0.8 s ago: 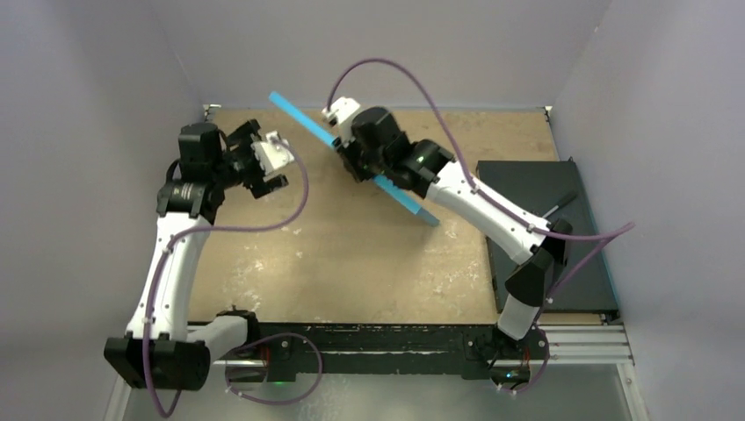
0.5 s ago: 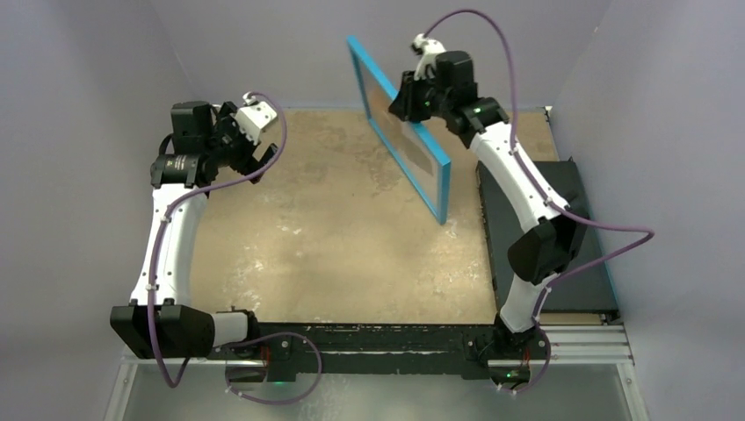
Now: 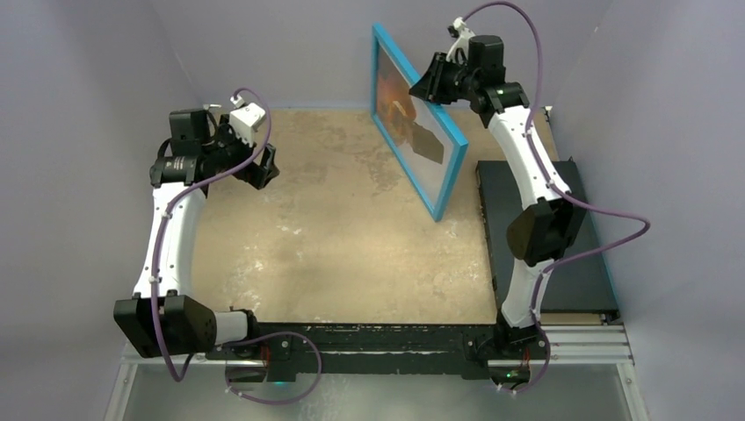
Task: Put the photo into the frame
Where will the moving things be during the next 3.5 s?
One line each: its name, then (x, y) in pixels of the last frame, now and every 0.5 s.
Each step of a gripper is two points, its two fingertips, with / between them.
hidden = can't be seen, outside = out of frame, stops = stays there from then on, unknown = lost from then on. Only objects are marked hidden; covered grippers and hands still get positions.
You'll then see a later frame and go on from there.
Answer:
blue picture frame with balloon photo: (412, 128) (412, 156) (389, 184) (373, 204) (369, 210) stops
robot's left gripper: (250, 151)/(278, 171) (258, 166)/(283, 183) (257, 179)/(282, 194) (256, 193)/(282, 207) (258, 204)/(286, 213) (252, 194)/(282, 198) stops
robot's right gripper: (414, 92)/(420, 92) (434, 121)/(438, 123) (421, 187)/(425, 190) (418, 201)/(422, 204) (402, 203)/(422, 213) (445, 175)/(474, 187) (499, 189)/(528, 206) (488, 182)/(519, 193)

